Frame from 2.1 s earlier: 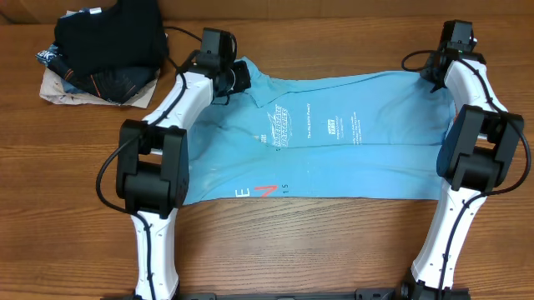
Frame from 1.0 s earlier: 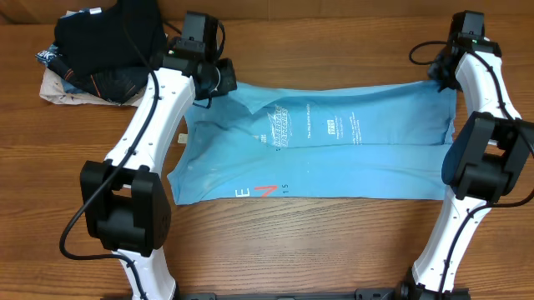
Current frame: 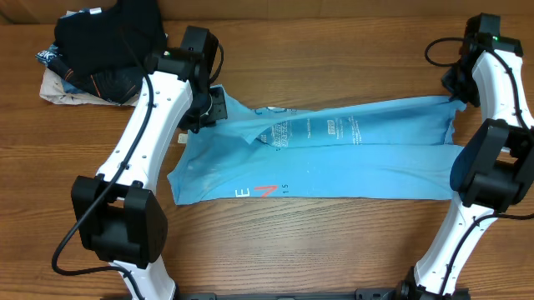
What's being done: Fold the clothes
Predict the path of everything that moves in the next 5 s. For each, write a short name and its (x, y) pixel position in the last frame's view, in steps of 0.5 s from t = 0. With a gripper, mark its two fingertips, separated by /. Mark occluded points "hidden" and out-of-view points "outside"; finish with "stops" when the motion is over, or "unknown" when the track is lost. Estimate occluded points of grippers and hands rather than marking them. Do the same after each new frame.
robot's left gripper: (207, 124)/(207, 124) (196, 132)/(197, 132) (194, 137)/(196, 137) (192, 148)/(195, 147) (192, 148)/(197, 147) (194, 147)/(199, 146) (217, 145)/(244, 145) (217, 139)/(246, 138) stops
robot's right gripper: (465, 98)/(465, 98) (458, 109)/(458, 109) (464, 120)/(464, 120) (472, 126)/(472, 127) (471, 137)/(472, 138) (468, 138)/(478, 147) (417, 117)/(443, 137) (364, 123)/(387, 142) (326, 137)/(346, 156) (305, 132)/(322, 152) (291, 131)/(306, 152)

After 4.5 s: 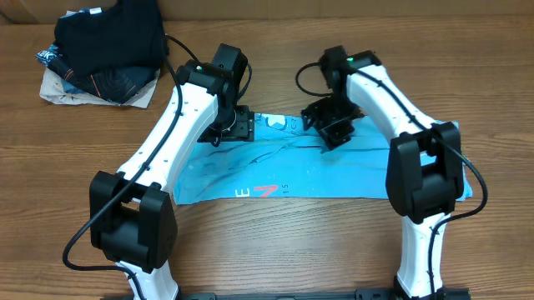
robot's left gripper: (216, 139)/(246, 138) (215, 141)/(246, 139) (215, 142)/(246, 140) (215, 142)/(246, 140) (214, 142)/(246, 140) (214, 142)/(245, 140) (214, 140)/(246, 139) (213, 141)/(246, 139) (219, 147)/(244, 146) (238, 158)/(243, 158) (227, 161)/(232, 160)
robot's right gripper: (305, 132)/(322, 152) (291, 131)/(306, 152) (289, 134)/(300, 149) (290, 134)/(300, 149) (294, 141)/(299, 149) (300, 151)/(302, 153) (307, 162)/(307, 162) (293, 164)/(302, 173) (323, 143)/(335, 153) (359, 141)/(381, 148) (380, 142)/(404, 149)

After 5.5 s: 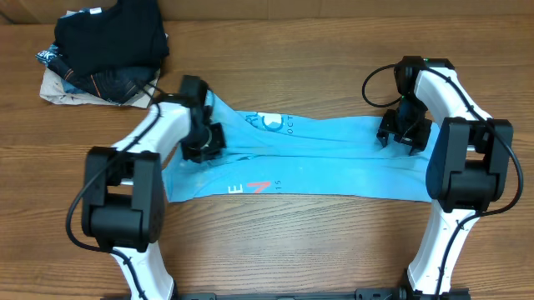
light blue T-shirt: (308, 155) (294, 154) (274, 156) (265, 157) stops
robot's left gripper: (213, 157)/(218, 155) (190, 155)/(195, 153) (181, 156)/(183, 154) (157, 158)/(163, 155) (164, 155)/(173, 150) stops
robot's right gripper: (386, 147)/(410, 154) (375, 145)/(399, 153) (380, 142)/(404, 150) (396, 133)/(413, 139) (386, 156)/(408, 167) (379, 158)/(398, 174) (376, 157)/(391, 173) (376, 161)/(391, 178) (382, 150)/(398, 168) (362, 146)/(377, 165) (363, 146)/(375, 164)

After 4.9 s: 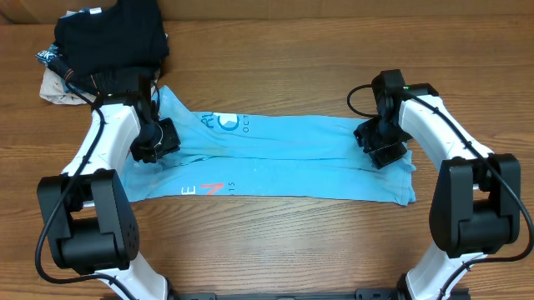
robot's left gripper: (162, 156)/(175, 150) (162, 157)/(176, 151) (162, 157)/(176, 151) (162, 157)/(176, 151) (162, 157)/(176, 151) (162, 157)/(176, 151) (162, 156)/(176, 150) (167, 154)/(171, 152) (179, 152)/(179, 152) (183, 148)/(184, 148) (184, 158)/(186, 158)
robot's right gripper: (362, 147)/(375, 165) (362, 145)/(374, 163) (361, 150)/(372, 166) (363, 152)/(370, 162) (367, 160)/(367, 160) (370, 161)/(370, 161) (372, 172)/(377, 179) (370, 157)/(389, 174) (395, 153)/(395, 153) (394, 157)/(394, 157) (396, 160)/(396, 160)

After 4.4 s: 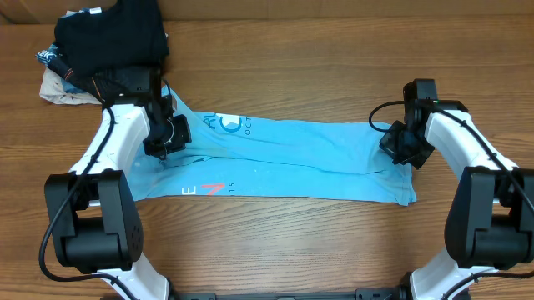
robot's left gripper: (183, 147)/(184, 147) (185, 158)/(186, 158) (181, 159)/(183, 158) (177, 159)/(179, 158) (172, 160)/(176, 158) (154, 143)/(157, 142) (139, 144)/(174, 131) stops
robot's right gripper: (394, 157)/(394, 157) (396, 158)/(396, 158) (400, 159)/(400, 159) (408, 156)/(408, 157) (415, 158)/(415, 158) (430, 143)/(432, 145) (437, 134)/(470, 160) (413, 149)/(441, 173) (396, 157)/(420, 178) (389, 162)/(407, 179) (400, 178)/(400, 178)

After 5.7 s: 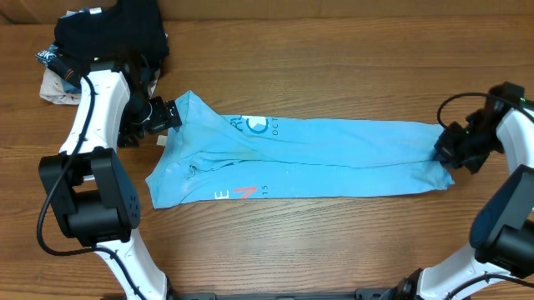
light blue T-shirt: (293, 157) (281, 157) (275, 157) (275, 157) (275, 157) (275, 157) (273, 157) stops
robot's right gripper: (435, 159)/(436, 160) (399, 159)/(399, 159) (361, 163)/(371, 166) (341, 155)/(378, 166) (392, 133)/(426, 152) (379, 143)/(408, 158) (391, 153)/(391, 154) (364, 136)/(367, 139) (326, 136)/(341, 143) (367, 134)/(398, 147) (354, 148)/(381, 160)

